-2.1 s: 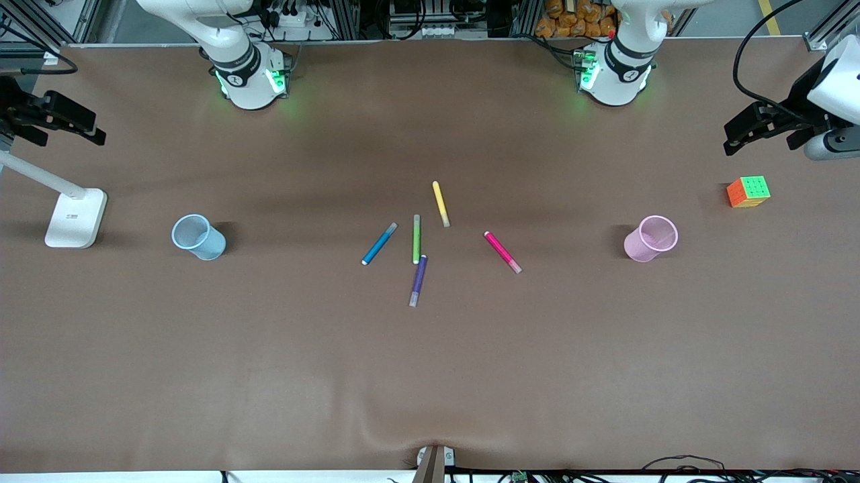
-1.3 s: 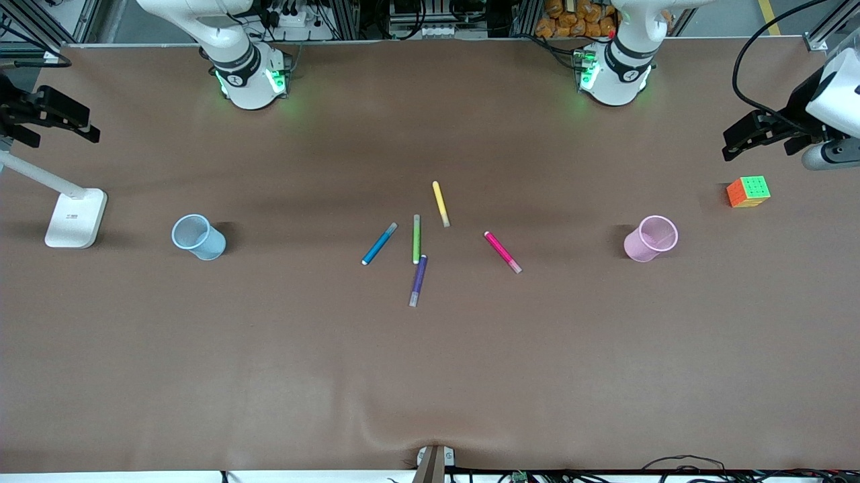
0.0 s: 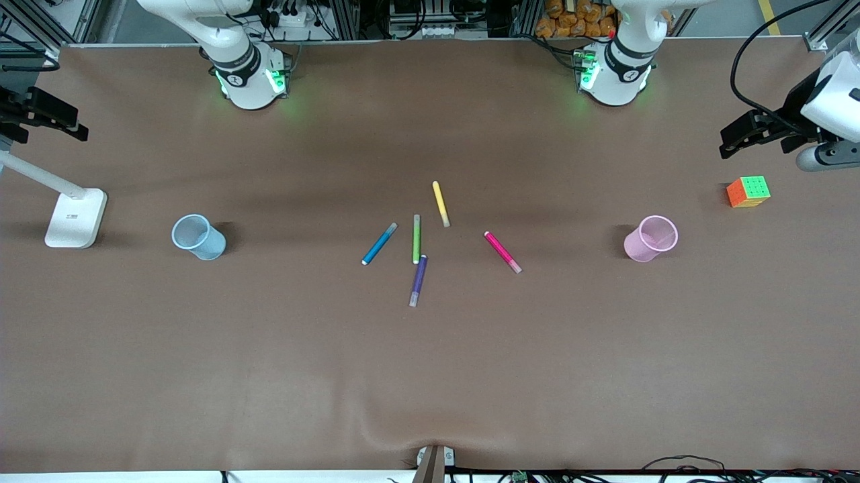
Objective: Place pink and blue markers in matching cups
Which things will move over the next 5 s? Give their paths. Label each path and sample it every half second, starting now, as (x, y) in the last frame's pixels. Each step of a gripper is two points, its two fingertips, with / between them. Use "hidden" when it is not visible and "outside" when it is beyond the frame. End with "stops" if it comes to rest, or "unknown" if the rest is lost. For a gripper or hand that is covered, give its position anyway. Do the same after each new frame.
robot's left gripper: (726, 156)/(783, 150) (719, 161)/(775, 155) (697, 168)/(746, 160) (676, 173)/(721, 162) (660, 175)/(701, 161) (640, 182)/(681, 166) (635, 189)/(675, 173) (605, 206)/(643, 191) (563, 227)/(594, 207) (535, 242)/(561, 217) (514, 252)/(537, 225)
robot's right gripper: (30, 138)/(86, 136) (35, 138)/(91, 135) (43, 142)/(97, 139) (58, 155)/(110, 152) (83, 174)/(131, 172) (96, 176)/(141, 175) (110, 171)/(155, 176) (140, 179)/(181, 187) (179, 170)/(217, 188) (223, 163)/(259, 188) (274, 167)/(305, 195)

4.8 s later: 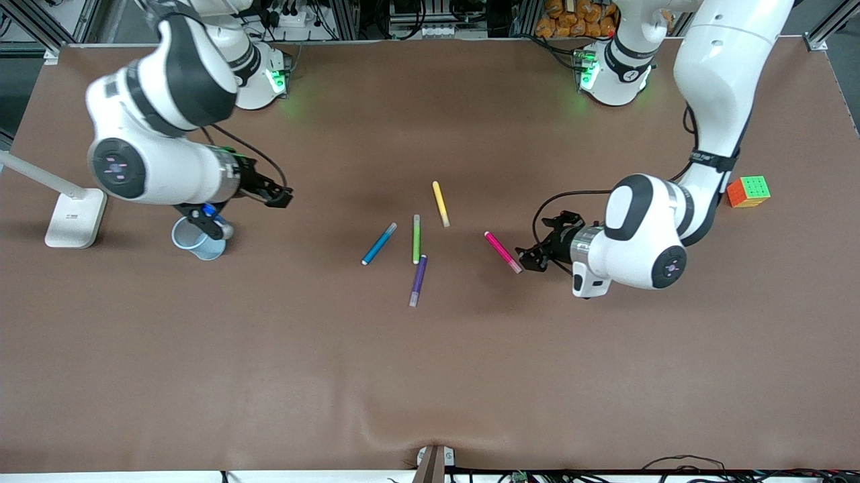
pink marker: (503, 252) (503, 252) (503, 252) (503, 252) (503, 252) (503, 252) (509, 258) (545, 269) (614, 266) (682, 263) (717, 263)
robot's left gripper: (519, 249)/(544, 222) (509, 257)/(532, 229) (502, 259)/(525, 233) (501, 258)/(522, 232) (499, 263)/(518, 240) (500, 263)/(514, 246) (506, 262)/(510, 257) (543, 276)/(548, 271) (657, 270)/(664, 267) (746, 261)/(753, 259) (721, 272)/(728, 270)
robot's right gripper: (255, 164)/(288, 191) (291, 171)/(319, 199) (304, 179)/(330, 207) (325, 187)/(347, 215) (347, 190)/(367, 218) (368, 196)/(386, 223) (381, 203)/(396, 227) (391, 213)/(400, 228) (392, 221)/(398, 230) stops

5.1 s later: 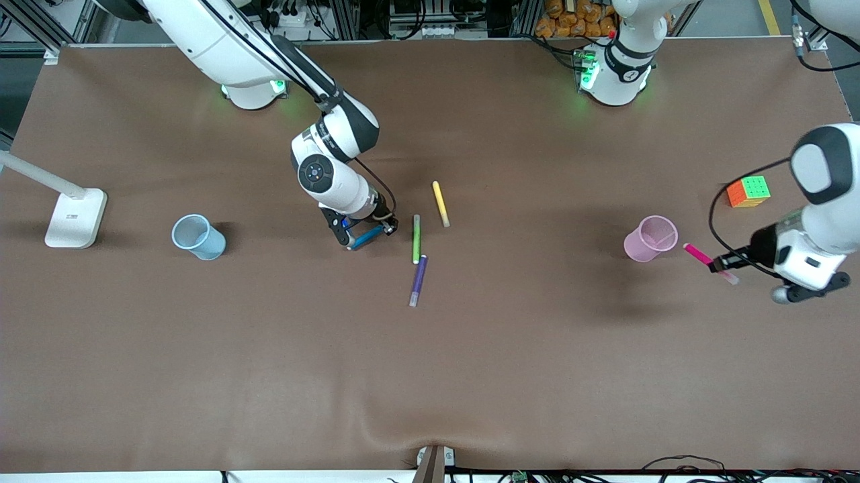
pink marker: (711, 264) (703, 243) (695, 227) (689, 230) (684, 233) (678, 236) (672, 240) (661, 244) stops
blue marker: (370, 236) (350, 227) hidden hidden hidden (197, 221) (184, 218) (183, 218) (192, 219) (197, 223) (200, 231)
robot's left gripper: (715, 271)/(722, 269) (706, 249)/(713, 247) (697, 233)/(704, 231) (693, 235)/(700, 233) (684, 239)/(691, 237) (680, 240)/(687, 238) (671, 244)/(678, 243) (664, 245)/(684, 242) (668, 249)/(706, 242) (673, 244)/(715, 238) (685, 229)/(732, 225)
robot's right gripper: (392, 219)/(395, 223) (373, 209)/(377, 214) (328, 201)/(332, 206) (282, 196)/(287, 200) (238, 188)/(243, 192) (207, 184)/(212, 188) (184, 179)/(188, 183) (193, 186)/(197, 190) (201, 190)/(205, 193) (200, 189)/(209, 197) (183, 186)/(205, 206)

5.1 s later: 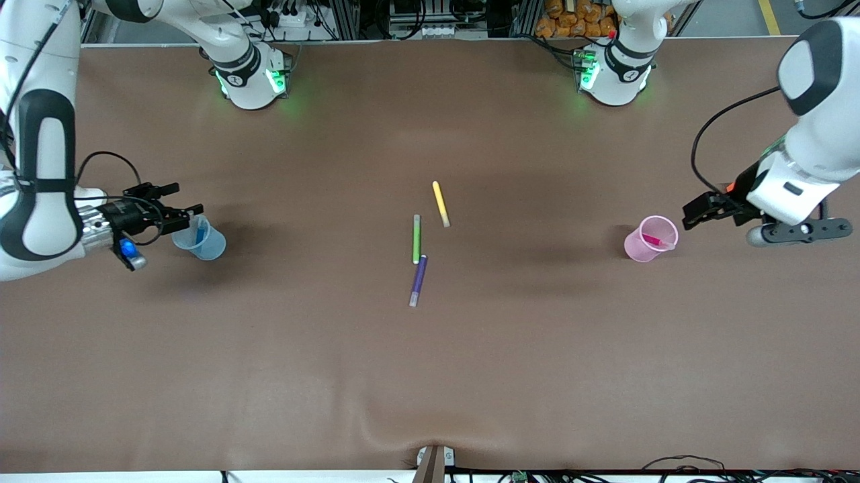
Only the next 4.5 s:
robot's left gripper: (689, 228)/(736, 223) (714, 204)/(768, 200) (725, 190)/(782, 186) (732, 155)/(794, 153) (726, 117)/(786, 115) (724, 110)/(783, 107) (726, 121)/(784, 119) (731, 123)/(789, 119) stops
robot's right gripper: (179, 187)/(202, 206) (155, 188)/(179, 205) (148, 191)/(185, 199) (137, 192)/(176, 199) (126, 201)/(165, 207) (94, 182)/(138, 184) (68, 147)/(116, 149) (71, 141)/(124, 142) stops

